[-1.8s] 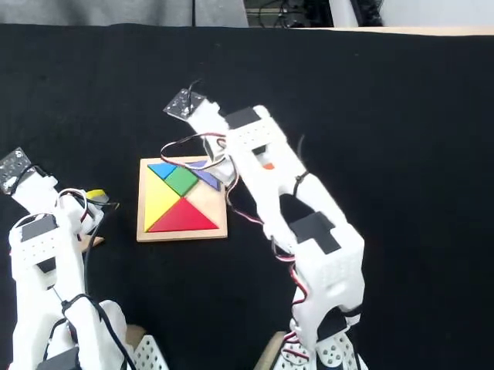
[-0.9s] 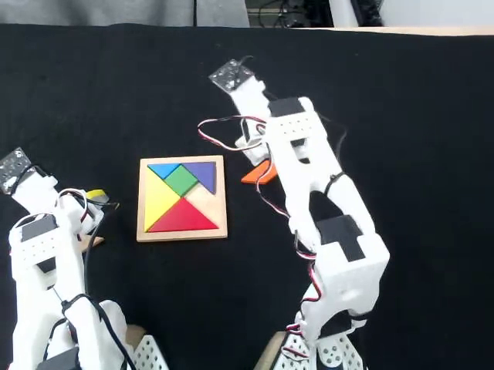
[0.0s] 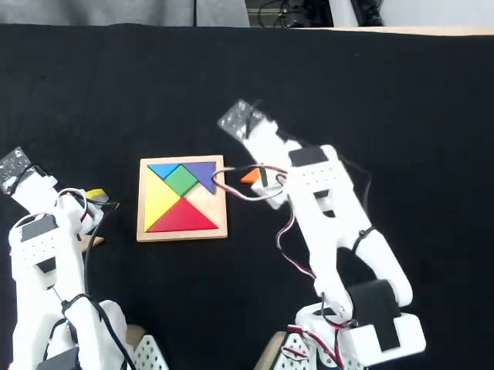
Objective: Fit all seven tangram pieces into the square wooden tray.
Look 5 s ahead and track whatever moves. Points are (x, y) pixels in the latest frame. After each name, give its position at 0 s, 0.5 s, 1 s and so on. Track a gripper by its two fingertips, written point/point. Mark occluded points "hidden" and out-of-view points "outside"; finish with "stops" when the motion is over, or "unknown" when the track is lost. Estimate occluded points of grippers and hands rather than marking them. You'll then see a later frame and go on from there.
orange parallelogram piece: (263, 172) (263, 172) (262, 176) (262, 179) (262, 181) (255, 185) (248, 185) (248, 183) stops
right gripper: (272, 190)/(282, 182) (272, 166)/(283, 162) (274, 179)/(285, 173) (281, 173)/(292, 168) (281, 174)/(292, 168) (264, 188)/(275, 182) (246, 194)/(262, 183) (241, 192)/(260, 177) (240, 190)/(260, 176) (239, 187)/(259, 173) (240, 184)/(260, 171)

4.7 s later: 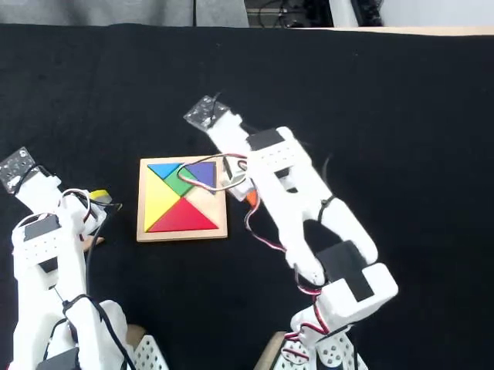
orange parallelogram piece: (248, 183) (252, 180) (252, 179) (252, 173) (251, 171) (261, 168) (262, 166) (262, 166) (260, 172) (233, 182) (222, 202)
right gripper: (239, 185)/(259, 172) (242, 183)/(261, 171) (243, 183)/(262, 170) (242, 181)/(261, 168) (240, 180)/(259, 166) (257, 176)/(275, 160) (253, 170)/(272, 155) (252, 173)/(269, 160) (252, 177)/(267, 165) (227, 188)/(242, 176) (213, 207)/(230, 198)

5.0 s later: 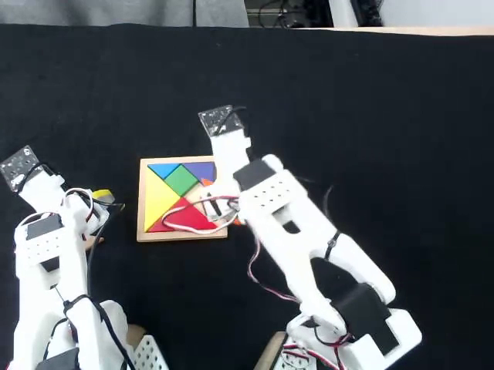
orange parallelogram piece: (222, 202) (211, 207) (211, 203) (215, 204) (214, 206) (215, 203) stops
right gripper: (213, 207)/(230, 198) (201, 210)/(219, 203) (203, 207)/(221, 199) (204, 204)/(223, 196) (198, 202)/(216, 193) (204, 189)/(220, 183) (203, 192)/(218, 186) (206, 199)/(220, 192) (211, 203)/(223, 196) (206, 199)/(219, 192) (201, 193)/(214, 186)

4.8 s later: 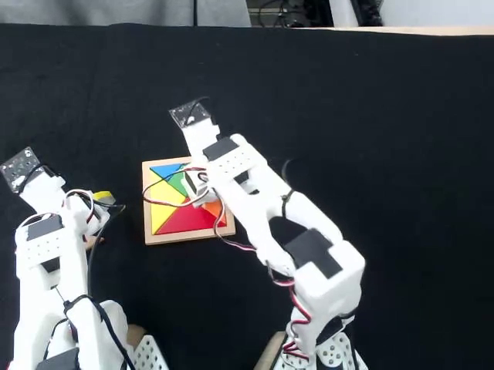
left gripper: (90, 217)/(108, 197) (90, 217)/(108, 197) (90, 217)/(108, 197) (90, 217)/(110, 197) (81, 224)/(104, 223) (69, 235)/(94, 259) (77, 238)/(96, 264) (79, 238)/(99, 268) (80, 238)/(98, 266) (81, 237)/(96, 261) (83, 237)/(95, 252)
right gripper: (201, 193)/(215, 187) (200, 192)/(213, 185) (199, 193)/(212, 186) (211, 187)/(224, 181) (238, 185)/(250, 180) (264, 189)/(276, 185) (264, 192)/(276, 188) (264, 195)/(276, 191) stops

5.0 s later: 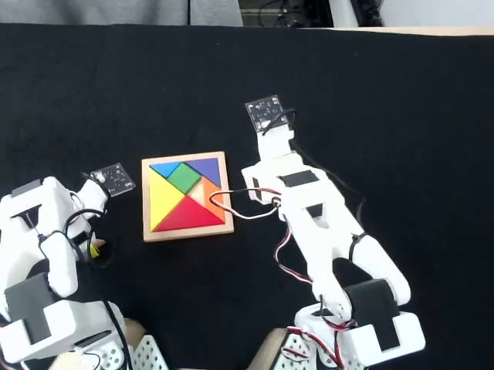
small tan triangle piece: (90, 244) (86, 246) hidden hidden (196, 190) stops
left gripper: (83, 237)/(95, 252) (79, 239)/(90, 255) (154, 185)/(168, 194) (181, 188)/(196, 186) (186, 189)/(204, 179) (180, 186)/(202, 168) (167, 181)/(191, 162) (162, 184)/(185, 166) (122, 172)/(146, 156) (71, 199)/(94, 186) (22, 244)/(43, 232)
right gripper: (264, 197)/(276, 193) (264, 197)/(276, 193) (279, 193)/(292, 190) (296, 188)/(308, 186) (296, 186)/(308, 184) (296, 186)/(308, 184) (296, 186)/(308, 184) (296, 186)/(308, 184) (296, 186)/(308, 184) (327, 193)/(339, 191) (371, 203)/(383, 202)

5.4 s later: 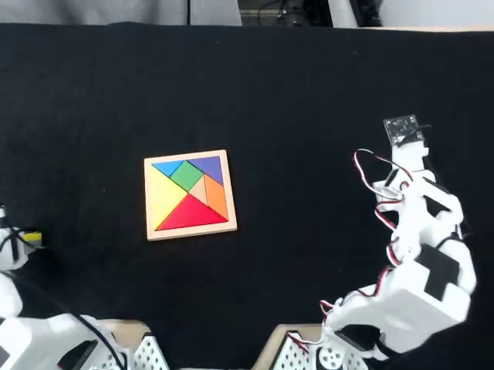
left gripper: (19, 251)/(39, 238) (19, 254)/(38, 244) (13, 241)/(29, 229) (0, 208)/(8, 191) outside outside outside outside outside outside outside
right gripper: (384, 207)/(396, 205) (417, 217)/(428, 217) (406, 214)/(418, 213) (378, 203)/(391, 203) (336, 209)/(349, 206) (302, 213)/(315, 209) (301, 213)/(314, 209) (301, 213)/(314, 209) (301, 213)/(314, 209) (302, 211)/(315, 208) (303, 209)/(316, 205)

